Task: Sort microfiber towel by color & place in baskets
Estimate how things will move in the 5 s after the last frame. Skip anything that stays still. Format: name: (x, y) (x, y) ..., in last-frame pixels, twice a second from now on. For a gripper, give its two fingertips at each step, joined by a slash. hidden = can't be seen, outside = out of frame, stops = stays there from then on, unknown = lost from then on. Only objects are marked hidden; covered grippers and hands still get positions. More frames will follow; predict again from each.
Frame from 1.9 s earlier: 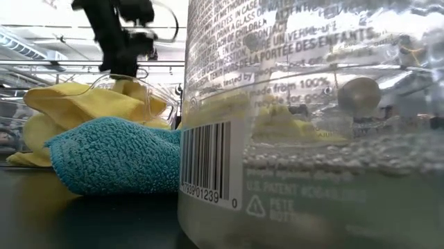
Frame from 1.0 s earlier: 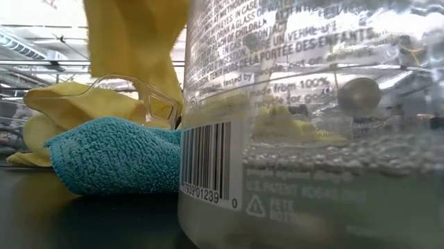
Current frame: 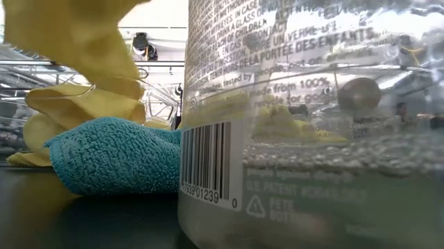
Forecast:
yellow microfiber towel: (73, 31) (69, 73) (69, 111) (69, 122) (76, 115) stops
yellow microfiber towel: (76, 125) (76, 129) (74, 134) (71, 139) stops
robot's left gripper: outside (89, 46)/(88, 46) (95, 113)/(95, 113) (91, 145)/(90, 145) (104, 112)/(97, 110) (111, 64)/(108, 61) (113, 76)/(114, 78) (123, 105)/(128, 106) (115, 140)/(120, 142) (116, 157)/(121, 158) (120, 150)/(120, 150)

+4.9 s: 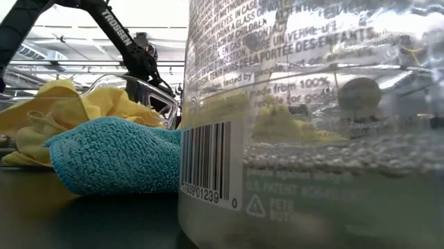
teal microfiber towel: hidden hidden (142, 93) (154, 79) (168, 61) (181, 46) (189, 38) (190, 38) (257, 35) (311, 39) (325, 67)
robot's left gripper: (117, 156)/(118, 156) (131, 116)/(131, 116) (140, 74)/(140, 74) (136, 59)/(136, 59) (157, 26)/(157, 26) outside outside outside outside (172, 12)/outside (167, 15)/outside
robot's right gripper: outside outside outside outside outside outside (186, 11)/(193, 20) (191, 20)/(191, 21) (250, 26)/(250, 26) (312, 30)/(312, 30) (316, 72)/(316, 72)

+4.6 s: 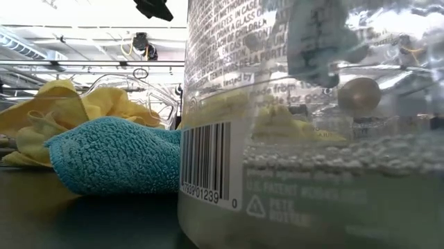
teal microfiber towel: (321, 40) (326, 73) (331, 107) (334, 127) stops
robot's left gripper: (171, 17)/(160, 2) (166, 13)/outside (170, 10)/outside (172, 8)/outside (172, 8)/outside (172, 8)/outside (180, 19)/(169, 1) (185, 30)/(175, 14) (184, 30)/(173, 13) (180, 22)/(166, 4) (179, 21)/(165, 3)
robot's right gripper: (313, 33)/(313, 33) (320, 84)/(320, 84) (330, 128)/(330, 128) (335, 147)/(335, 146) (337, 134)/(338, 132) (340, 99)/(343, 101) (356, 62)/(352, 75) (379, 40)/(365, 61) (421, 65)/(396, 86) (442, 91)/(410, 103) outside/(409, 126)

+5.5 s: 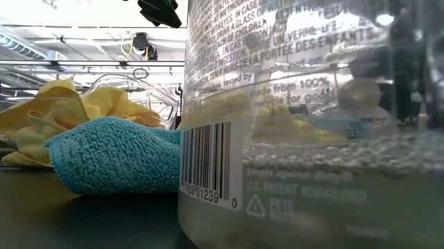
teal microfiber towel: hidden hidden (402, 128) (394, 104) (376, 37) (370, 25) (366, 29) (363, 36) (361, 48) (360, 54) (359, 60)
robot's left gripper: (179, 22)/(164, 3) (178, 23)/(164, 5) (169, 31)/(155, 14) (172, 29)/(153, 16) (171, 38)/(154, 30) (185, 19)/(179, 4) outside outside outside outside outside
robot's right gripper: outside/(408, 152) outside (423, 141)/(423, 141) (398, 78)/(398, 78) outside outside outside outside (343, 8)/(343, 8) (337, 19)/(337, 19) (335, 21)/(335, 21)

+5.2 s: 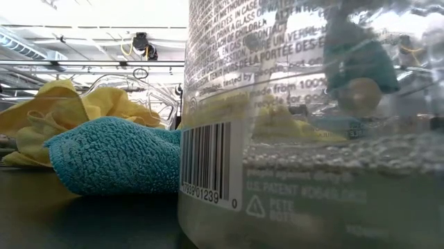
teal microfiber towel: (359, 62) (354, 100) (332, 84) (332, 99) (333, 113) (333, 124) stops
robot's right gripper: (335, 22)/(335, 22) (331, 69)/(331, 69) (318, 52)/(318, 52) (316, 104)/(316, 104) (322, 131)/(322, 131) (324, 142)/(325, 142) (313, 100)/(317, 104) (320, 43)/(323, 53) (355, 1)/(349, 23) outside outside

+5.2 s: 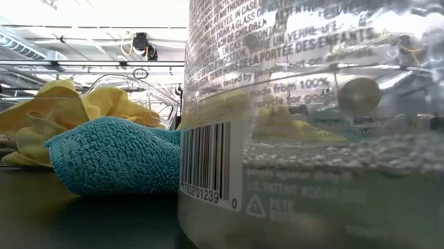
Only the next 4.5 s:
yellow microfiber towel: hidden hidden hidden hidden (395, 31) (367, 13) hidden hidden hidden hidden

